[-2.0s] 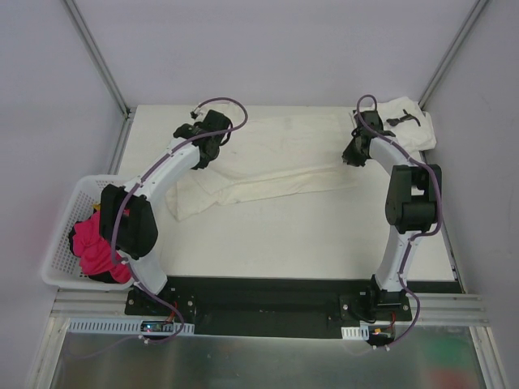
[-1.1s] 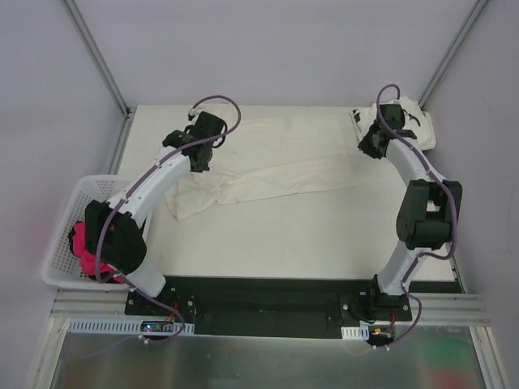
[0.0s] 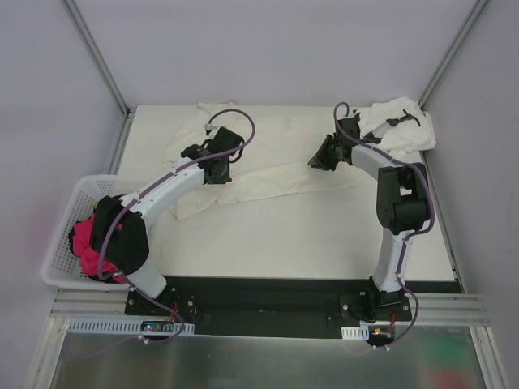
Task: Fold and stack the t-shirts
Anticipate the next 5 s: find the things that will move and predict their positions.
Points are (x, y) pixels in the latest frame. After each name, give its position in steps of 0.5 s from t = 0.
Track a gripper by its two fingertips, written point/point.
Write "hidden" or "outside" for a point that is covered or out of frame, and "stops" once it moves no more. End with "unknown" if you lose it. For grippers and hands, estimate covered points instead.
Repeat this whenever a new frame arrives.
cream t-shirt: (259, 158) (259, 158) (265, 162) (271, 170) stops
robot's left gripper: (215, 179)/(216, 179) (228, 171)/(229, 171) (208, 140)/(210, 140) (197, 148)/(200, 148) (199, 204)/(208, 203) (194, 209)/(202, 202) (175, 221)/(189, 205) (183, 224)/(194, 211) (191, 217)/(196, 212) (183, 204)/(190, 198) (184, 203)/(190, 197)
robot's right gripper: (310, 163)/(312, 165) (308, 176)/(311, 178) (329, 183)/(331, 186) (345, 209)/(347, 212) (349, 186)/(352, 189) (350, 180)/(353, 184) (349, 180)/(352, 184) (350, 180)/(353, 184) (350, 183)/(353, 187) (350, 189)/(352, 193) (347, 197)/(349, 200)

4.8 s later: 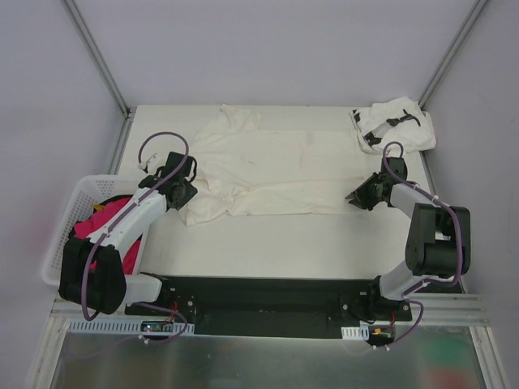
robot's left gripper: (182, 200)/(188, 194) (188, 218)/(195, 212) (188, 220)/(197, 211) (181, 224)/(190, 217) (183, 225)/(192, 219) (187, 222)/(192, 218) (188, 219)/(189, 218) (183, 212)/(184, 211) (173, 210)/(175, 209) (173, 214)/(175, 213) (171, 216)/(179, 211)
robot's right gripper: (348, 197)/(350, 201) (346, 198)/(348, 202) (346, 198)/(348, 201) (346, 198)/(348, 201) (346, 198)/(348, 201) (349, 197)/(351, 200) (349, 197)/(351, 200) (349, 198)/(351, 201) (361, 207)/(362, 210) (363, 210)/(364, 213) (364, 206)/(366, 210)

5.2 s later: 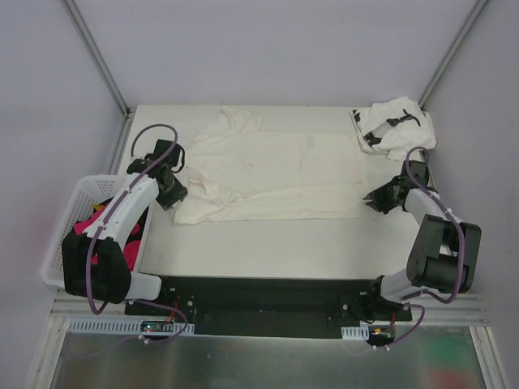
robot's left gripper: (171, 206)/(179, 200) (193, 175)/(200, 170) (193, 176)/(201, 171) (188, 175)/(196, 171) (184, 172)/(193, 167) (184, 174)/(192, 170) (182, 174)/(191, 170) (181, 174)/(190, 170) (182, 175)/(191, 171) (184, 178)/(193, 174) (205, 186)/(213, 183)
robot's right gripper: (364, 199)/(366, 202) (292, 169)/(296, 172) (242, 185)/(248, 187) (230, 200)/(236, 200) (223, 207)/(230, 207) (223, 199)/(231, 199) (223, 200)/(231, 200) (228, 200)/(228, 200) (245, 183)/(245, 183) (248, 171)/(254, 173) (269, 168)/(274, 171)

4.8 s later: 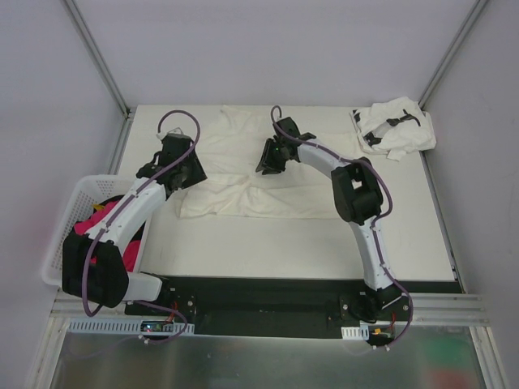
robot's left gripper: (196, 179)/(205, 176) (213, 197)/(221, 194) (216, 205)/(223, 203) (213, 209)/(221, 206) (204, 219)/(212, 216) (218, 169)/(227, 167) (219, 191)/(228, 190) (219, 196)/(227, 195) (219, 192)/(228, 192) (221, 187)/(230, 186) (221, 182)/(229, 181)
robot's right gripper: (258, 171)/(264, 173) (295, 143)/(300, 146) (343, 102)/(352, 108) (372, 104)/(379, 113) (370, 117)/(378, 126) (319, 139)/(321, 140) (324, 138)/(327, 140) (328, 137)/(331, 139) stops

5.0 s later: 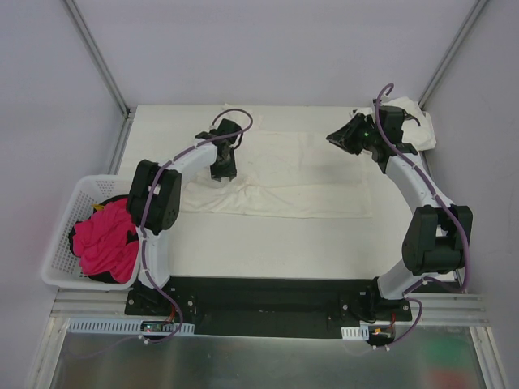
robot's left gripper: (222, 180)/(230, 179) (220, 181)/(228, 180) (233, 178)/(241, 178) (239, 190)/(247, 191) (240, 179)/(248, 180) (229, 193)/(236, 194) (228, 196)/(235, 196) (223, 168)/(232, 168) (221, 183)/(229, 184) (218, 194)/(226, 196) (219, 190)/(227, 191)
robot's right gripper: (329, 137)/(331, 140) (325, 141)/(328, 143) (287, 165)/(291, 167) (295, 160)/(298, 162) (297, 160)/(301, 162) (300, 163)/(303, 165) (303, 164)/(307, 166) stops

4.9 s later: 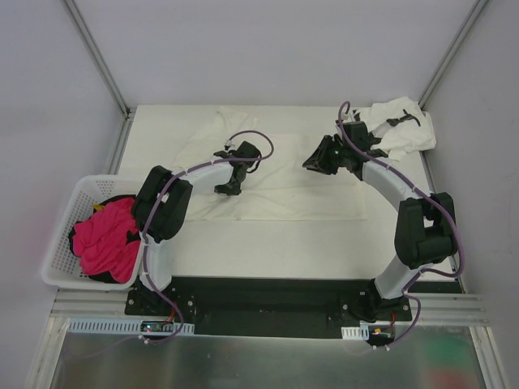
robot's left gripper: (218, 191)/(226, 192) (222, 178)/(229, 179) (214, 168)/(221, 168) (221, 149)/(229, 150) (220, 162)/(227, 162) (227, 165)/(234, 165) (220, 181)/(227, 180) (222, 161)/(230, 161) (228, 154)/(235, 154) (226, 165)/(233, 165) (225, 170)/(232, 170)
robot's right gripper: (305, 165)/(308, 167) (305, 164)/(309, 166) (306, 165)/(309, 167) (306, 156)/(310, 159) (309, 159)/(313, 161) (309, 167)/(312, 170) (316, 182)/(320, 186) (313, 153)/(318, 158) (307, 150)/(312, 156) (312, 164)/(317, 169) (319, 166)/(324, 172)

